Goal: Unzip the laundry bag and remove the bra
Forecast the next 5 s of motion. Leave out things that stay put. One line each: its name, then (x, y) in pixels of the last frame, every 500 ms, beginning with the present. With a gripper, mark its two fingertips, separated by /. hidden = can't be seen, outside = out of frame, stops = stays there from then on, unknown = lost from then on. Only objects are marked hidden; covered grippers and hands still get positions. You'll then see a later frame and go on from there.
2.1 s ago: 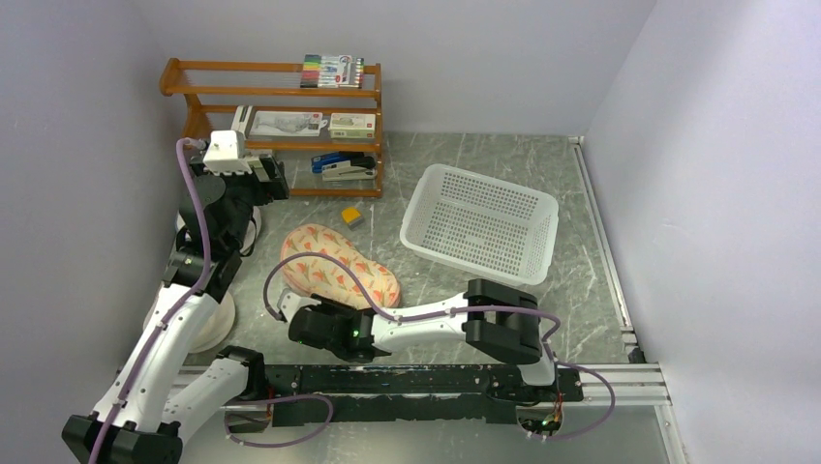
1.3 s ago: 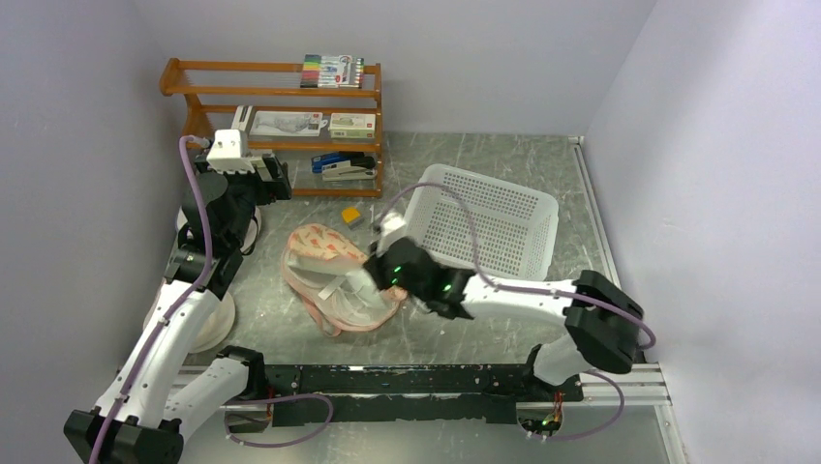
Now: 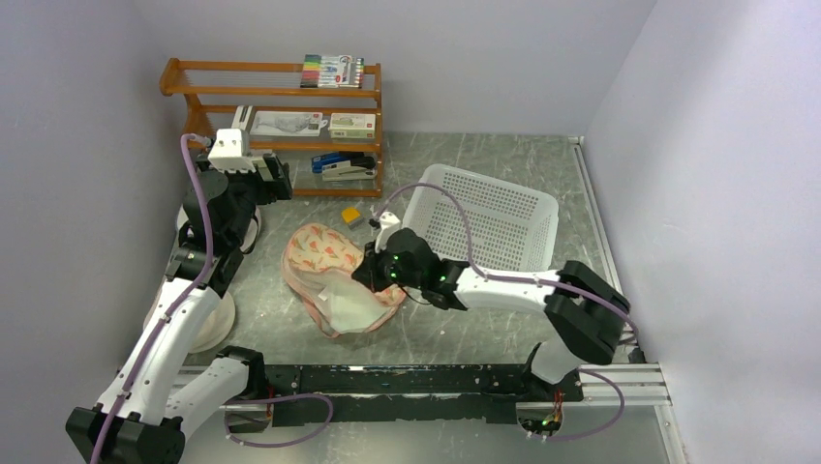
peach patterned laundry bag: (340, 278) (353, 271) (371, 265) stops
pale green bra: (343, 288) (344, 282) (348, 278) (350, 277) (350, 277) (350, 277) (350, 277) (355, 275) (366, 260) (413, 227) (488, 200)
white plastic basket: (480, 223) (483, 221) (496, 212) (502, 208) stops
robot's right gripper: (353, 274)/(354, 274) (415, 254)/(416, 254) (451, 236)/(453, 237) (438, 239)/(456, 238) (367, 259)/(384, 254) (370, 254)/(383, 251) (372, 257)/(377, 255) (373, 250)/(374, 250) (365, 228)/(366, 227) (428, 166)/(429, 166) (520, 141)/(521, 141)

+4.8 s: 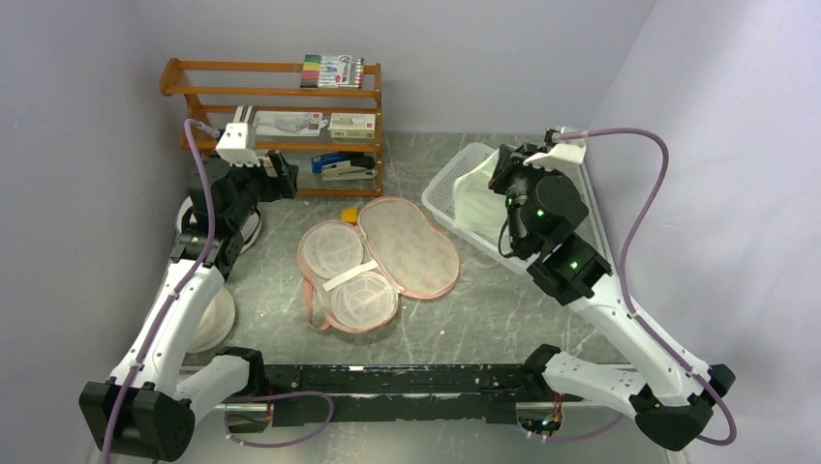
pale green bra: (481, 201) (501, 196) (503, 205) (511, 211) (518, 214) (518, 214) (519, 214) (520, 213) (526, 211) stops
white plastic basket: (502, 208) (502, 208) (502, 208) (502, 208) (502, 208) (502, 208) (503, 207) (505, 205) (512, 202) stops
robot's left gripper: (261, 166)/(297, 167) (262, 166)/(297, 167) (262, 166)/(297, 167) (264, 167)/(299, 168) (265, 167)/(300, 168) (283, 147)/(314, 151) stops
robot's right gripper: (503, 145)/(504, 145) (512, 132)/(513, 133) (535, 170)/(536, 171) (562, 215)/(563, 217) (572, 185)/(585, 210) (477, 183)/(506, 187) (385, 239)/(408, 227) (411, 239)/(430, 230) (432, 228)/(455, 221) (429, 228)/(442, 224) (427, 227)/(440, 223)

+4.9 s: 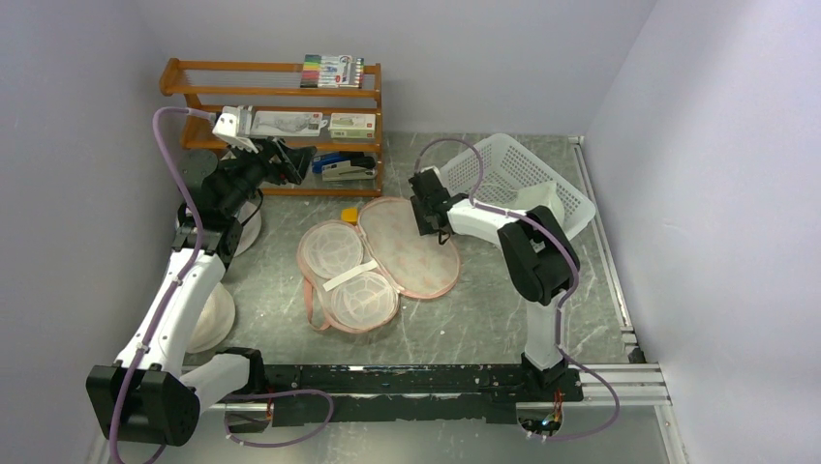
peach patterned laundry bag: (377, 264) (377, 264) (377, 262) (378, 257) (373, 254) (357, 263) (349, 270) stops
robot's left gripper: (284, 141)/(315, 148) (284, 141)/(314, 148) (284, 141)/(315, 148) (285, 141)/(315, 148) (284, 141)/(314, 148) (263, 138)/(298, 142) (259, 138)/(295, 141) (260, 139)/(296, 142) (262, 140)/(297, 143) (275, 144)/(308, 148) (264, 141)/(302, 148)
robot's right gripper: (427, 227)/(440, 224) (426, 225)/(434, 224) (422, 225)/(423, 225) (422, 205)/(423, 205) (392, 201)/(392, 201) (342, 253)/(342, 253) (315, 280)/(316, 280) (312, 301)/(320, 298) (330, 260)/(361, 240) (450, 198)/(489, 197) (534, 183)/(580, 186)

